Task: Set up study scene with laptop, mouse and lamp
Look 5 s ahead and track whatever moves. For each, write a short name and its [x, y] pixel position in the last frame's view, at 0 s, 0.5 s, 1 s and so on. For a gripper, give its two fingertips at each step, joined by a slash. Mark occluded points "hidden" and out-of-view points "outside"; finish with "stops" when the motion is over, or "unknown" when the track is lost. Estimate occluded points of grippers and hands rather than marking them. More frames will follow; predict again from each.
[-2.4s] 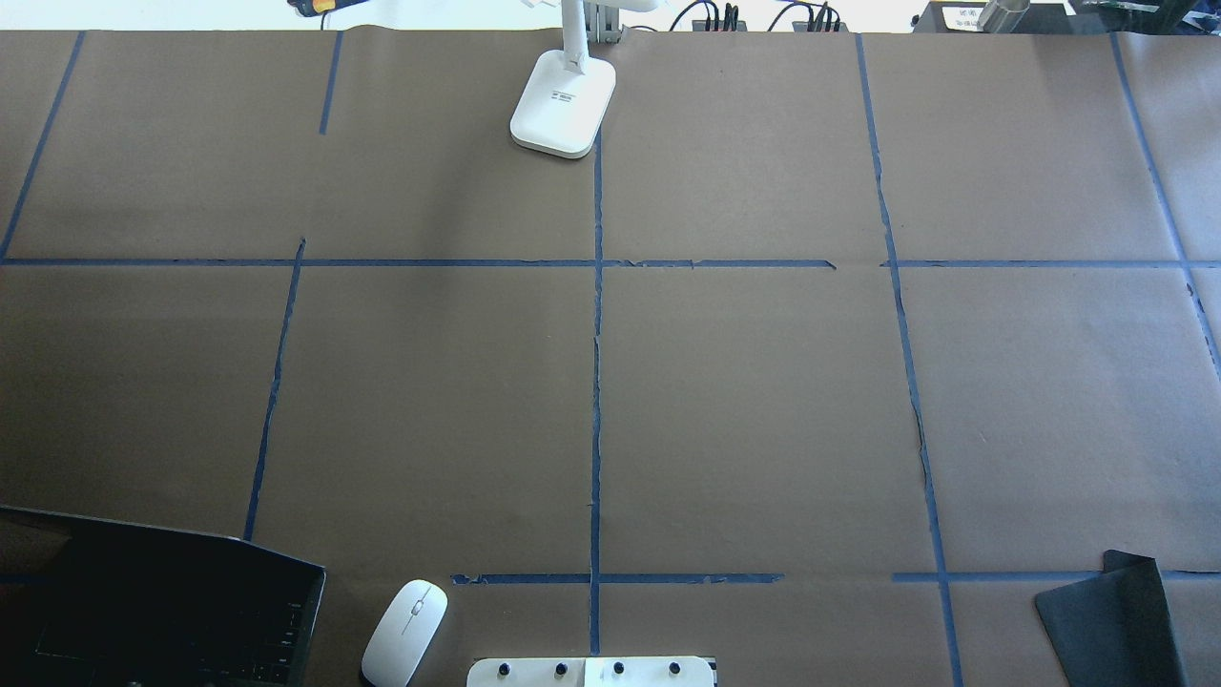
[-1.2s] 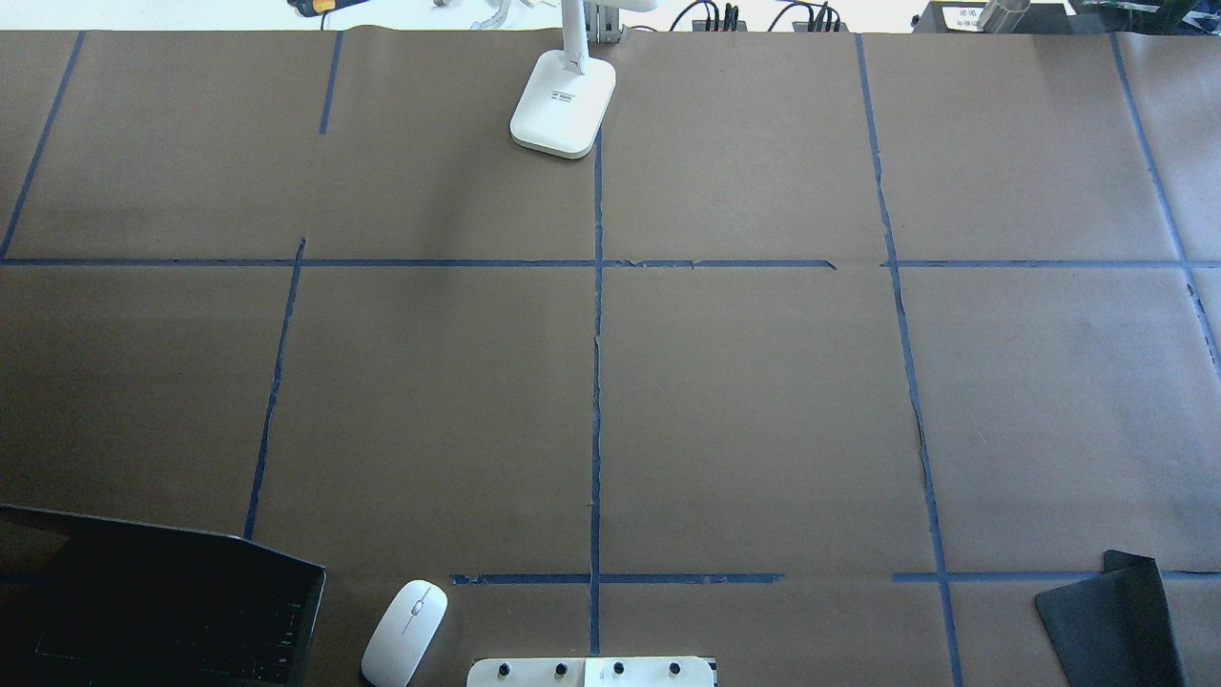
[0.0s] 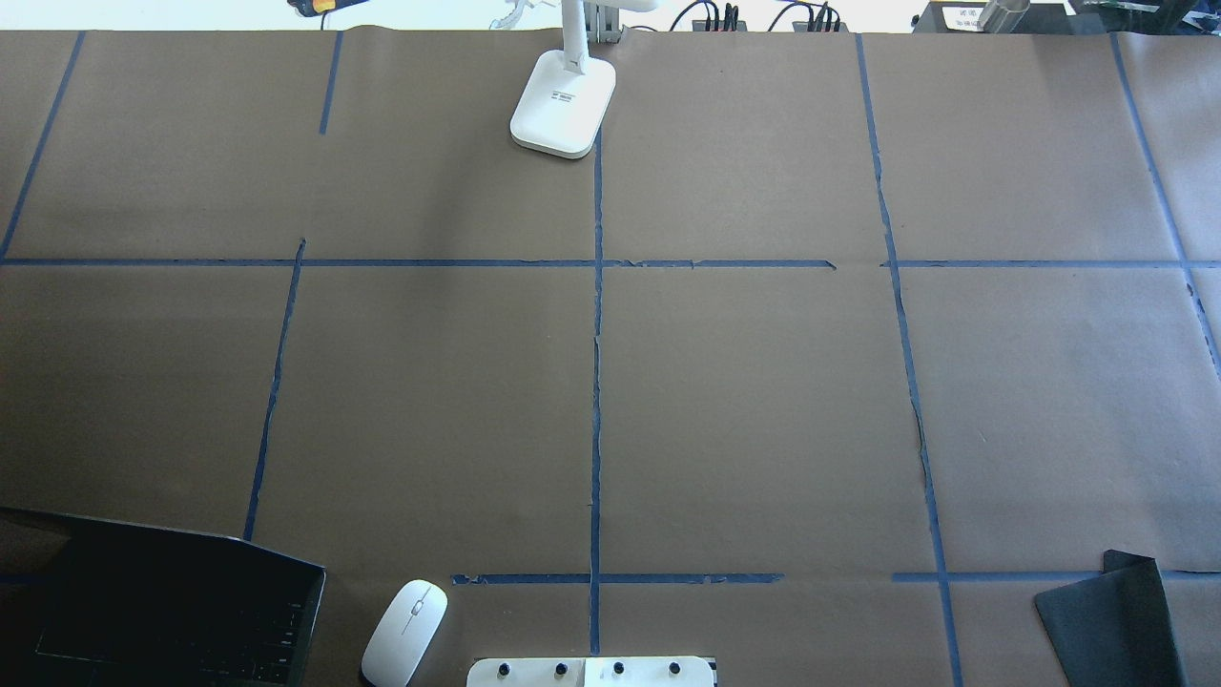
grey laptop: [162, 611] [162, 611] [162, 611] [162, 611] [162, 611] [162, 611] [163, 610] [165, 609] [168, 607] [223, 555] [363, 395]
robot's left gripper: outside outside outside/[20, 392] [29, 522]/[103, 438] [47, 558]/[111, 468] [49, 563]/[100, 489] [62, 561]/[103, 502] [88, 545]/[110, 513] [119, 498]/[123, 493] [187, 381]/[190, 375] [332, 263]/[334, 258]

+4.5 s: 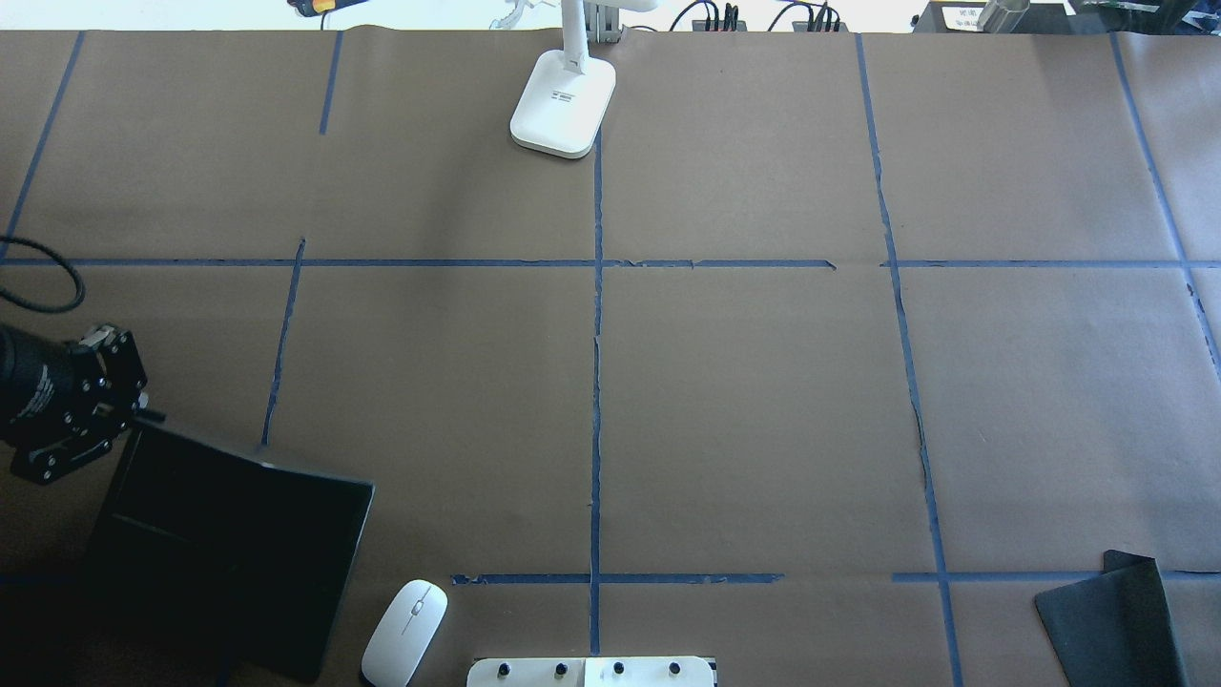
grey laptop: [229, 550] [376, 380] [494, 297] [554, 265] [576, 261] stops
robot's left gripper: [200, 368]/[203, 363] [344, 256]/[346, 251] [491, 178]/[493, 173] [572, 163]/[573, 158] [579, 160]/[579, 155] [583, 158]/[583, 153] [583, 166]/[585, 140] [579, 163]/[592, 89] [571, 168]/[595, 94] [556, 183]/[588, 107] [500, 210]/[539, 136]
robot's right gripper: outside outside outside outside outside outside outside [1211, 328]/outside [1144, 354]/[1209, 362] [1124, 448]/[1190, 458] [1138, 508]/[1209, 518]

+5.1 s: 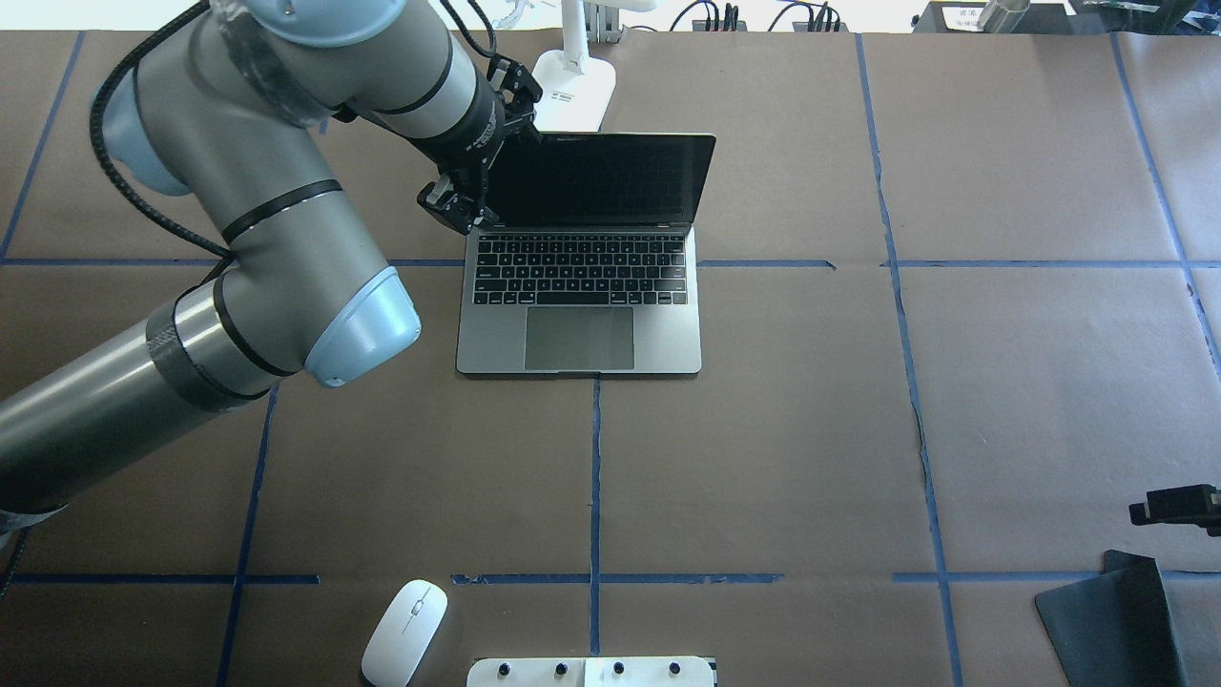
dark mouse pad: [1110, 628] [1110, 628] [1110, 628] [1110, 628] [1103, 629] [1079, 618] [1018, 566] [948, 475] [878, 384] [820, 299] [799, 265]
robot's left gripper: [496, 211]/[535, 138] [470, 226]/[515, 153] [463, 233]/[510, 162] [463, 233]/[511, 161] [462, 234]/[510, 162] [454, 239]/[502, 166] [436, 266]/[486, 194] [435, 334]/[491, 269] [422, 387]/[491, 333] [376, 451]/[456, 423] [338, 542]/[421, 537]
robot's right gripper: [1136, 513]/[1206, 524] [1107, 557]/[1179, 571] [1099, 577]/[1171, 590] [1109, 579]/[1181, 592] [1121, 583]/[1156, 590] [1114, 574]/[1115, 574] [1044, 502]/[1045, 502] [962, 381]/[962, 382] [882, 270]/[882, 271] [847, 211]/[847, 211] [841, 205]/[842, 205]

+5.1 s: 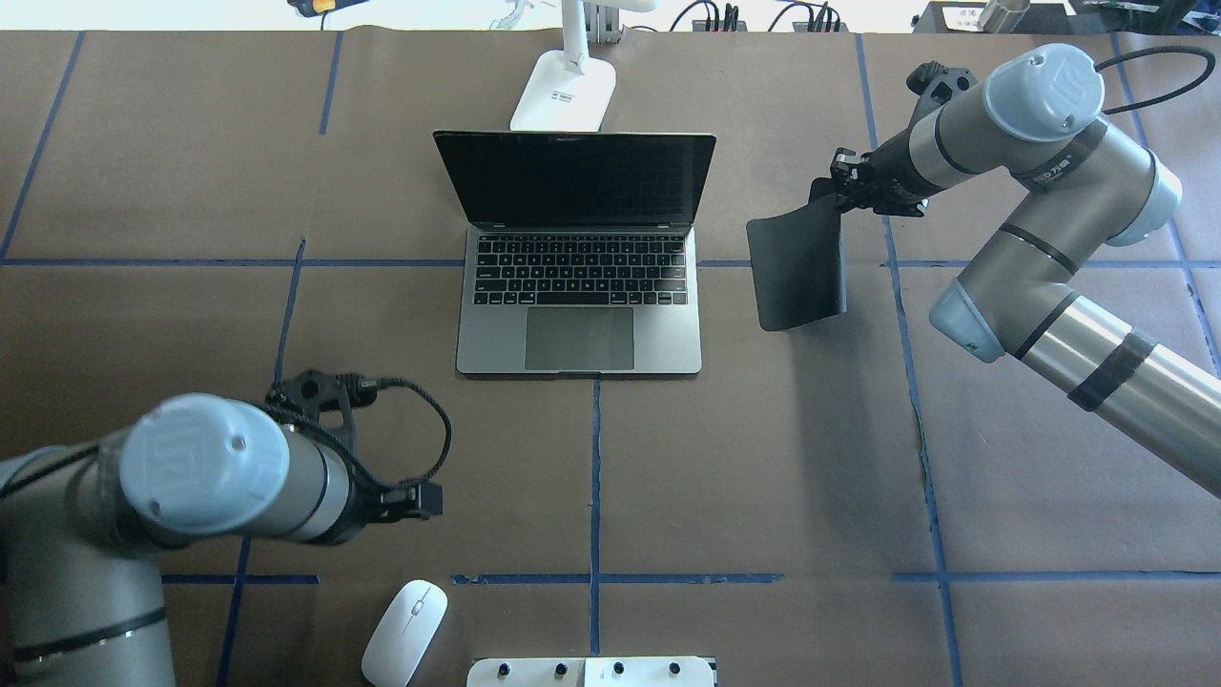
white computer mouse: [404, 634] [404, 634] [404, 634] [404, 634] [404, 634] [404, 634] [404, 634] [413, 632] [517, 547] [589, 465] [691, 388]
robot's left gripper: [338, 549]/[420, 545] [347, 600]/[427, 617] [360, 597]/[429, 637] [378, 592]/[440, 638] [384, 593]/[444, 638] [381, 602]/[441, 647] [387, 613]/[427, 643] [424, 600]/[464, 630] [501, 529]/[545, 555] [569, 452]/[615, 472] [667, 382]/[715, 394]
robot's right gripper: [841, 205]/[841, 206] [827, 191]/[858, 207] [859, 138]/[915, 175] [889, 112]/[945, 154] [889, 109]/[945, 151] [888, 108]/[943, 151] [888, 107]/[943, 150] [902, 120]/[958, 163] [927, 144]/[982, 187] [950, 169]/[1006, 209] [986, 194]/[1044, 230]

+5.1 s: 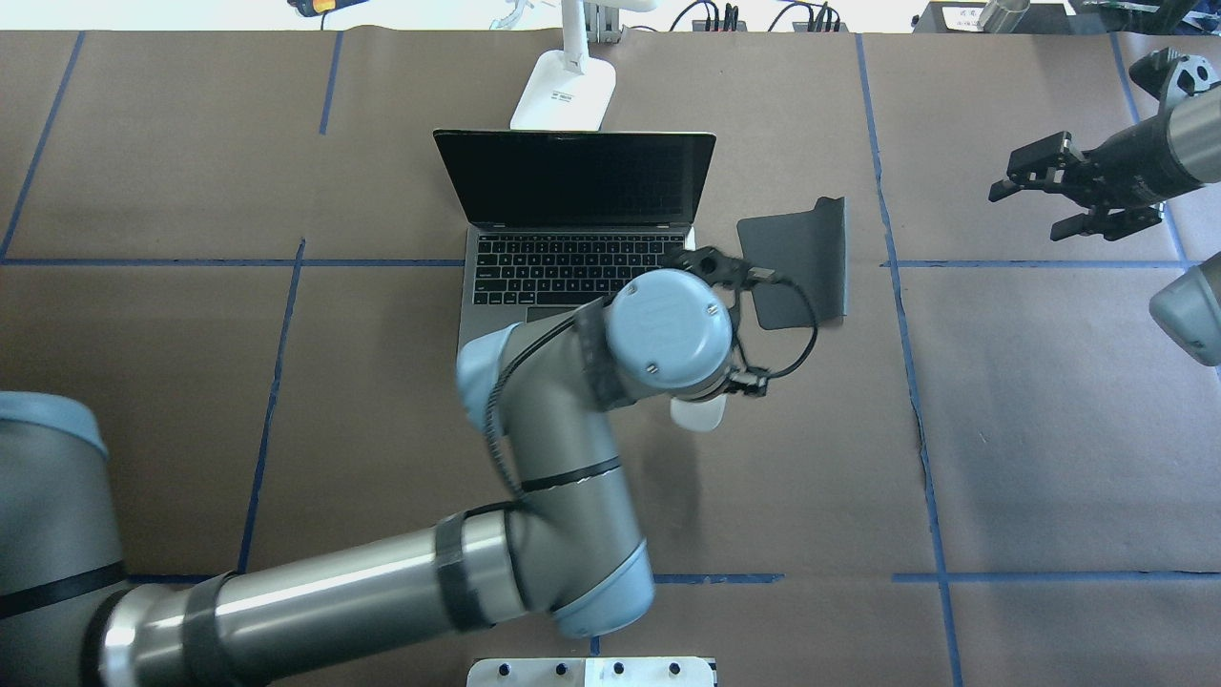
white computer mouse: [702, 380] [762, 318] [787, 280] [784, 269] stops
robot's left gripper: [678, 373]/[726, 385] [754, 305]/[802, 310] [776, 270]/[822, 272] [777, 259]/[823, 259] [770, 253]/[831, 253] [775, 248]/[847, 248] [809, 235]/[886, 232] [831, 233]/[918, 228] [766, 258]/[857, 253] [634, 276]/[718, 274] [499, 278]/[577, 285]
robot's right gripper: [991, 196]/[1048, 231] [1016, 210]/[1074, 244] [1022, 217]/[1081, 251] [1031, 230]/[1090, 264] [1036, 237]/[1094, 270] [1034, 234]/[1092, 267] [1030, 230]/[1088, 262] [1047, 231]/[1105, 265] [1081, 231]/[1139, 266] [1104, 229]/[1166, 256] [1118, 239]/[1184, 258]

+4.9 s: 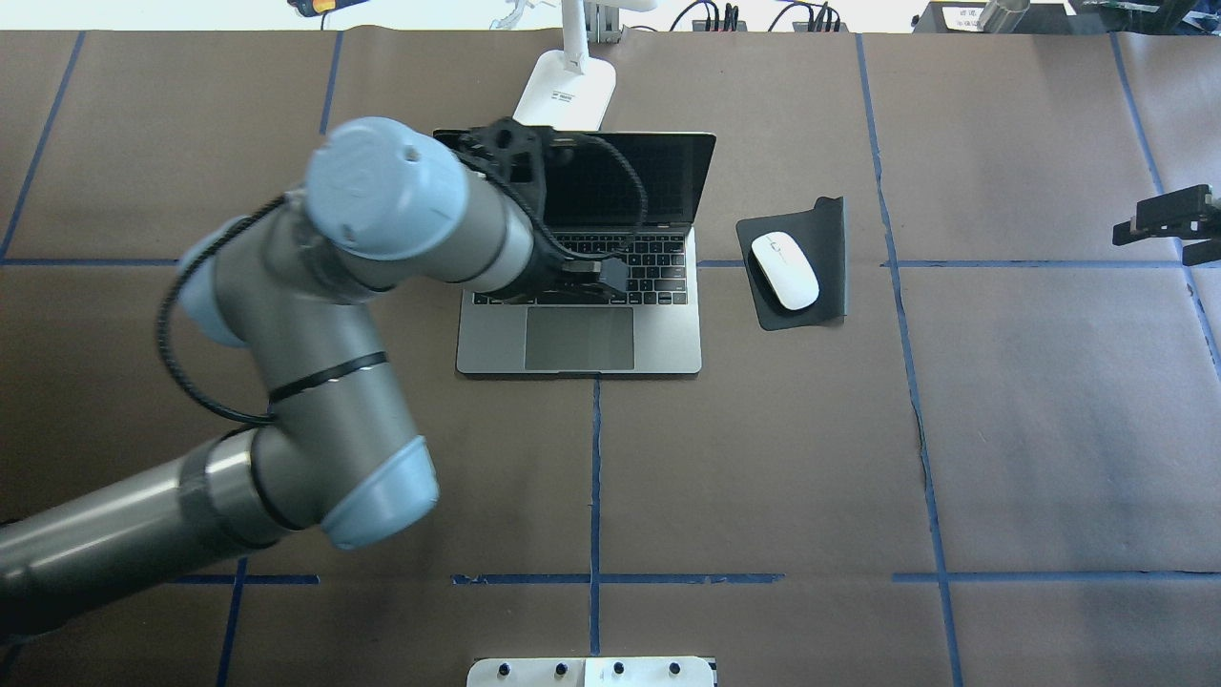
robot's left gripper: [531, 280]/[610, 285] [383, 271]/[460, 280] [181, 270]/[253, 292] outside/[10, 328] outside outside outside outside outside outside outside
robot's right gripper: [1117, 237]/[1183, 257] [1129, 253]/[1196, 268] [1210, 282]/outside outside outside outside outside outside outside outside outside

